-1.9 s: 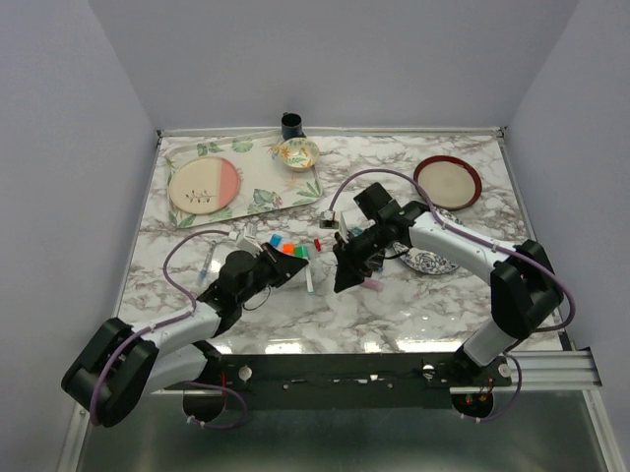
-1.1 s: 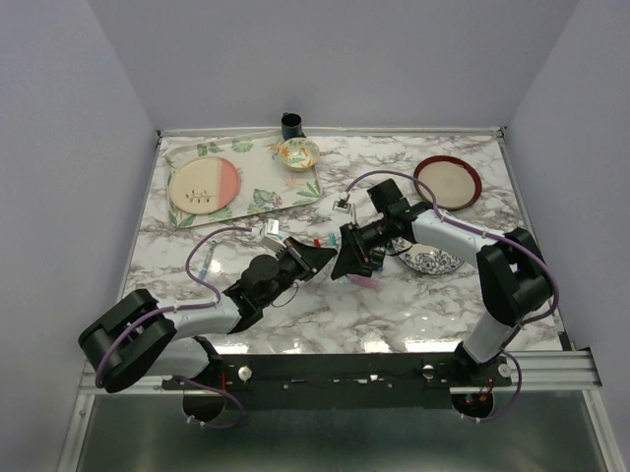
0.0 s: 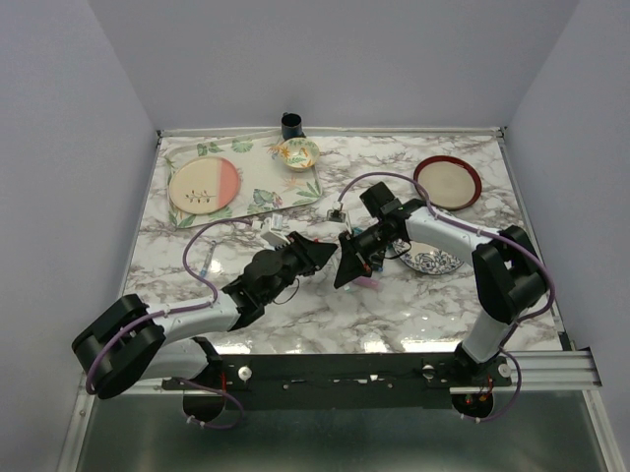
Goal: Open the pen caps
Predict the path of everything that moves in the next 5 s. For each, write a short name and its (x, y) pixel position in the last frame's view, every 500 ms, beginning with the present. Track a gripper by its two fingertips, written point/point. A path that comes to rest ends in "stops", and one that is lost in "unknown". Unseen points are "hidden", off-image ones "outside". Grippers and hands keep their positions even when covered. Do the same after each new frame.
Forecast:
white pen with teal tip: (340, 267) (334, 272) (330, 281) (354, 265) (367, 254) (380, 246) (375, 241) stops
pale blue pen cap: (202, 276) (202, 276) hidden (202, 276) (202, 276) (202, 276) hidden hidden hidden hidden (216, 276)
robot's left gripper: (331, 245)/(335, 244) (311, 244)/(311, 244) (249, 237)/(249, 237) (260, 273)/(260, 273) (271, 262)/(280, 252) (257, 259)/(274, 245) (250, 265)/(269, 250) (243, 267)/(264, 252) (220, 258)/(244, 241) (204, 257)/(224, 245) (204, 261)/(214, 255)
robot's right gripper: (335, 284)/(335, 284) (325, 280)/(325, 280) (330, 292)/(330, 292) (348, 272)/(348, 272) (357, 263)/(357, 263) (383, 250)/(384, 250) (382, 250)/(384, 248) (380, 250)/(384, 245) (377, 238)/(383, 229) (370, 238)/(375, 229) (370, 241)/(374, 231)

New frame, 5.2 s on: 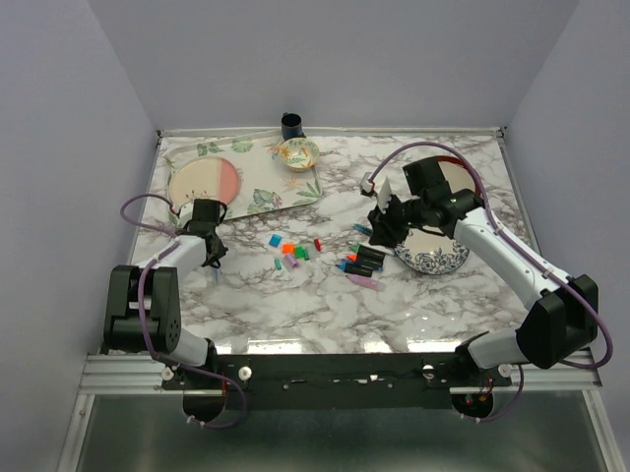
white pen with blue tip: (214, 260) (236, 259) (310, 261) (345, 262) (349, 258) (354, 250) (359, 237) (357, 229) (353, 213) (345, 192) (359, 190)
pale blue pen cap: (216, 276) (242, 272) (306, 276) (342, 279) (347, 275) (352, 268) (357, 256) (357, 251) (353, 238) (343, 219) (318, 242)
robot's left gripper: (211, 257)/(215, 255) (237, 252)/(237, 252) (311, 253)/(311, 253) (348, 256)/(348, 256) (351, 249)/(351, 249) (348, 256)/(359, 259) (364, 263)/(364, 263) (361, 258)/(361, 258) (360, 239)/(360, 239) (347, 229)/(347, 229) (338, 283)/(338, 283)
robot's right gripper: (370, 241)/(374, 231) (371, 247)/(374, 236) (357, 253)/(360, 229) (343, 249)/(350, 244) (343, 238)/(344, 238) (353, 226)/(354, 225) (356, 225)/(357, 225) (351, 239)/(353, 237) (350, 219)/(350, 219) (340, 206)/(340, 206) (365, 171)/(365, 171)

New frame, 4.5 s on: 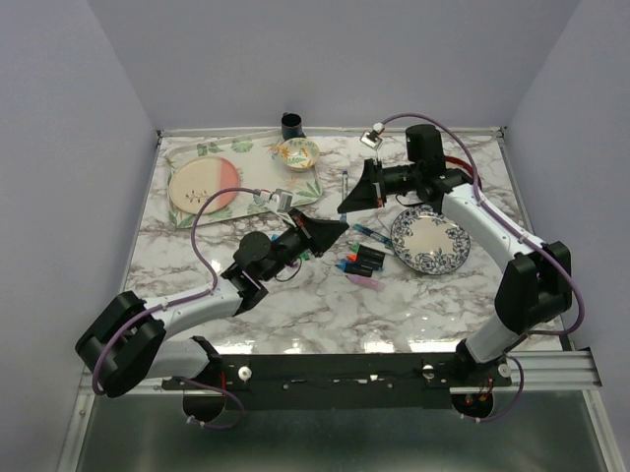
white pen with blue tip: (345, 192) (359, 190) (373, 189) (376, 198) (369, 218) (373, 229) (372, 234) stops
pale blue pen cap: (343, 219) (318, 242) (294, 265) (273, 281) (263, 283) stops
robot's left gripper: (347, 229)/(347, 229) (338, 284)/(338, 284) (313, 276)/(313, 276) (273, 275)/(273, 275) (262, 280)/(262, 280) (259, 282)/(263, 280) (256, 280)/(266, 275) (252, 268)/(269, 259) (245, 252)/(273, 242) (237, 233)/(270, 229) (206, 231)/(239, 227)
robot's right gripper: (340, 206)/(340, 206) (365, 170)/(365, 170) (379, 172)/(379, 172) (373, 205)/(373, 205) (373, 232)/(373, 232) (376, 240)/(377, 239) (376, 243)/(380, 239) (376, 231)/(381, 225) (387, 222)/(397, 208) (441, 162)/(473, 143) (468, 163)/(508, 154)

